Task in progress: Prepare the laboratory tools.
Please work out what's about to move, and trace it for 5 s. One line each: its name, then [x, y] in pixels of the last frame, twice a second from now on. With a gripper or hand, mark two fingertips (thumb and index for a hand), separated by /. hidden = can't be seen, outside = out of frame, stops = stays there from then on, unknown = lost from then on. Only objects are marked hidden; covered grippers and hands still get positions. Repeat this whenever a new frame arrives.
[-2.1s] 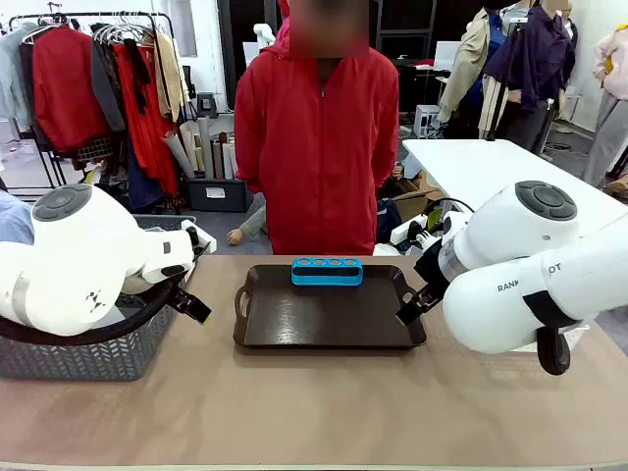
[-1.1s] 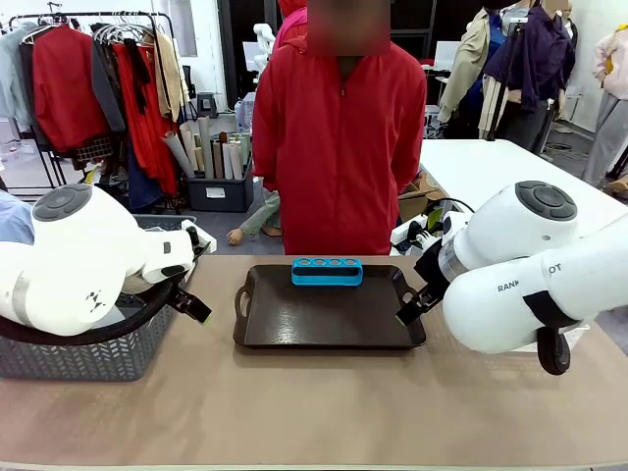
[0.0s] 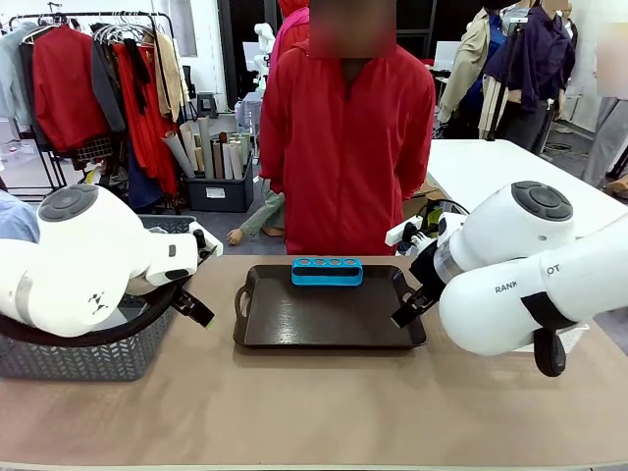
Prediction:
robot's left gripper: [206, 324]/[177, 301] [210, 303]/[187, 273] [208, 272]/[189, 238] [210, 274]/[192, 240] [210, 274]/[192, 240] [219, 285]/[212, 254] [184, 237]/[185, 213] [184, 190]/[180, 166] [179, 167]/[174, 146] [176, 173]/[173, 154] [167, 159]/[167, 145]
robot's right gripper: [422, 299]/[391, 321] [407, 295]/[380, 319] [437, 260]/[411, 282] [437, 262]/[411, 285] [437, 262]/[411, 285] [425, 260]/[402, 283] [436, 200]/[416, 218] [474, 163]/[461, 180] [492, 148]/[479, 165] [488, 151]/[476, 168] [486, 123]/[476, 138]

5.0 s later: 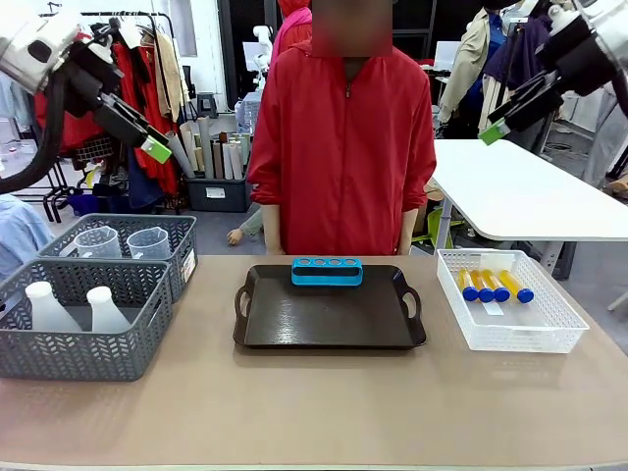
blue-capped test tube of orange liquid: [516, 287] [516, 287] [516, 287] [515, 285] [513, 283] [511, 282] [458, 205] [412, 131] [366, 57] [339, 12] [340, 11]
hand on the right: [394, 272]/[399, 283] [394, 268]/[400, 278] [400, 252]/[408, 259] [437, 263]/[448, 270] [474, 274]/[488, 280] [511, 286]/[528, 290] [458, 188]/[472, 195] [415, 116]/[420, 120] [371, 44]/[369, 45] [346, 1]/[338, 0] [347, 0]/[339, 0]
robot's left gripper: [167, 159]/[167, 145] [169, 146]/[167, 133] [169, 146]/[167, 133] [169, 146]/[167, 133] [163, 153]/[159, 139] [125, 196]/[109, 182] [108, 211]/[89, 198] [110, 212]/[90, 198] [111, 237]/[83, 229] [101, 244]/[67, 239] [98, 246]/[63, 242]
robot's right gripper: [486, 123]/[476, 138] [507, 113]/[499, 128] stops

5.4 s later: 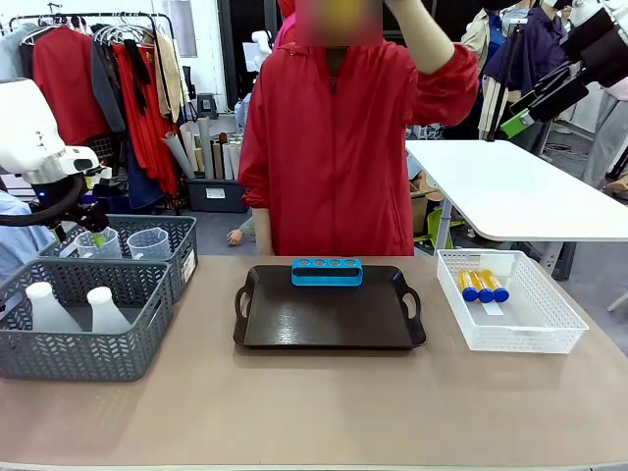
clear plastic measuring cup: [99, 252] [98, 252] [98, 252] [97, 251] [98, 244] [103, 228] [122, 184] [141, 139] [158, 131] [185, 171] [252, 184]
blue-capped test tube of orange liquid: [341, 10] [344, 92] [347, 174] [350, 256] stops
blue-capped test tube of orange liquid: [495, 286] [495, 286] [495, 286] [495, 286] [495, 286] [495, 286] [495, 286] [495, 286] [487, 260] [402, 163] [341, 81]
hand on the left: [276, 268]/[269, 280] [275, 267]/[268, 279] [274, 266]/[267, 278] [273, 265]/[266, 277] [268, 264]/[262, 276] [266, 263]/[259, 275] [273, 259]/[266, 271] [279, 255]/[272, 267] [284, 253]/[277, 265] [285, 258]/[278, 270] [284, 261]/[277, 273]
hand on the right: [348, 0]/[341, 0] [351, 83]/[343, 79] [353, 166]/[346, 158] [355, 249]/[348, 236] [374, 241]/[376, 235] [398, 238]/[407, 239] [438, 259]/[450, 263] [478, 280]/[492, 288] [489, 259]/[500, 262] [411, 156]/[402, 141] [342, 70]/[338, 49]
robot's left gripper: [99, 244]/[64, 240] [104, 250]/[70, 246] [100, 256]/[66, 252] [96, 259]/[74, 256] [89, 258]/[83, 258] [86, 235]/[81, 234] [76, 166]/[71, 164] [107, 121]/[103, 118] [122, 124]/[119, 120] [158, 170]/[156, 166] [225, 186]/[223, 182]

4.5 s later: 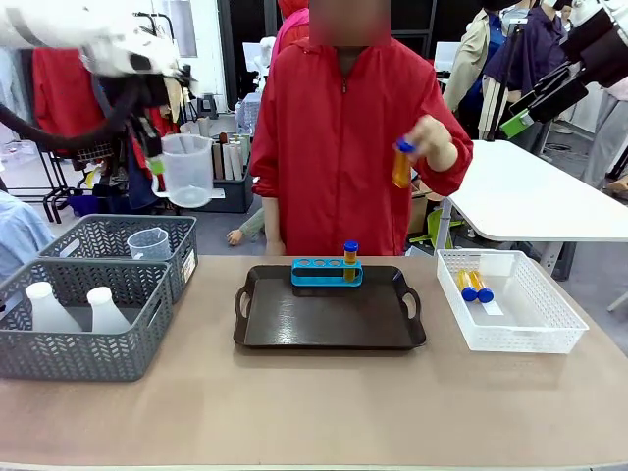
clear plastic measuring cup: [185, 171] [252, 184] [321, 222] [354, 258] [359, 281] [358, 288] [357, 290] [358, 290] [361, 296] stops
blue-capped test tube of orange liquid: [402, 163] [341, 81] [332, 32] [332, 9] hidden hidden hidden [333, 4] [336, 20] [333, 67] [332, 156]
hand on the right: [411, 156]/[402, 141] [342, 70]/[338, 49] [329, 17]/[327, 0] [338, 3]/[331, 0] outside outside outside outside [342, 9]/[335, 8] [333, 57]/[331, 46] [336, 144]/[331, 131]
robot's left gripper: [158, 170]/[156, 166] [225, 186]/[223, 182] [289, 218]/[289, 215] [330, 256]/[331, 252] [334, 277]/[335, 273] [332, 286]/[333, 282] [333, 287]/[334, 283] [333, 286]/[334, 282] [337, 292]/[338, 288] [335, 292]/[338, 278] [318, 274]/[323, 250]

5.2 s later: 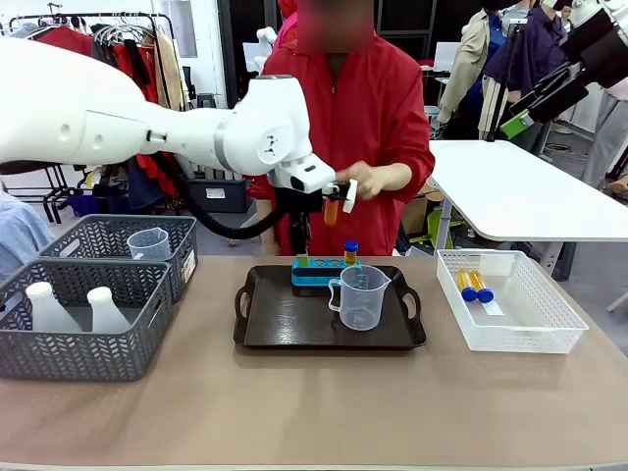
white conical flask: [53, 318] [53, 318] [53, 318] [53, 318] [53, 318] [53, 318] [53, 318] [53, 318] [53, 318] [53, 318] [53, 302]
blue-capped test tube of orange liquid: [332, 203] [335, 245] [336, 260] stops
blue-capped test tube of orange liquid: [481, 287] [481, 287] [481, 287] [481, 287] [481, 287] [481, 287] [481, 287] [480, 286] [488, 280] [486, 247] [426, 184]
hand on the left: [280, 261]/[273, 273] [278, 261]/[271, 273] [275, 262]/[268, 274] [265, 265]/[258, 277] [271, 261]/[265, 273] [278, 258]/[271, 270] [285, 254]/[278, 266] [286, 253]/[280, 265] [285, 255]/[278, 267] stops
hand on the right: [339, 189]/[333, 178] [335, 237]/[332, 223] [339, 253]/[331, 241] [378, 224]/[365, 220] [412, 242]/[410, 242] [446, 260]/[454, 264] [481, 278]/[498, 286] [475, 288]/[494, 289] [490, 276]/[503, 287] [485, 240]/[501, 250] [427, 174]/[434, 174]
robot's left gripper: [306, 266]/[310, 242] [275, 246]/[275, 220] [227, 224]/[220, 198] [151, 217]/[127, 197] [106, 224]/[69, 210] [112, 222]/[76, 207] [91, 239]/[53, 227] [66, 274]/[24, 267] [64, 289]/[20, 286] [58, 295]/[20, 293] [49, 298]/[29, 297]

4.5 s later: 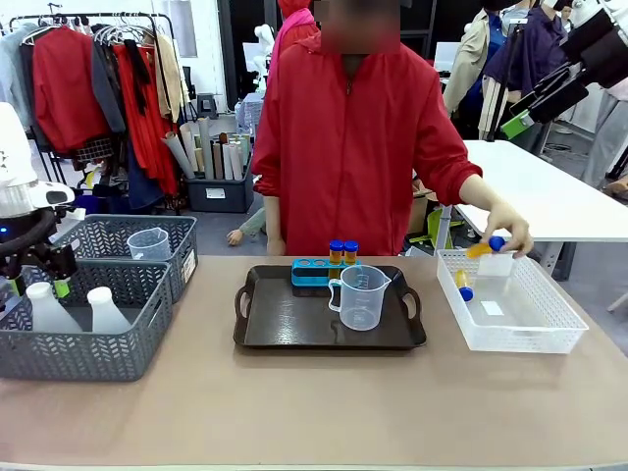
white conical flask: [53, 318] [53, 302] [54, 287] [56, 198] [71, 112] [80, 70] [96, 76] [145, 100] [203, 130] [228, 146] [219, 145]
blue-capped test tube of orange liquid: [486, 247] [426, 184] [367, 121] [342, 54] hidden hidden hidden [334, 3] [327, 41] [316, 125] [314, 196]
hand on the right: [485, 240]/[501, 250] [427, 174]/[434, 174] [369, 108]/[366, 98] [345, 36]/[337, 26] outside outside outside outside [327, 48]/[317, 35] [321, 111]/[313, 100] [319, 187]/[312, 178]
robot's left gripper: [58, 295]/[20, 293] [49, 298]/[29, 297] [51, 278]/[31, 277] [45, 176]/[25, 171] [73, 75]/[55, 67] [71, 30]/[54, 21] [75, 37]/[59, 28] [142, 73]/[130, 66] [199, 104]/[191, 98] [229, 123]/[221, 117] [215, 118]/[207, 112]

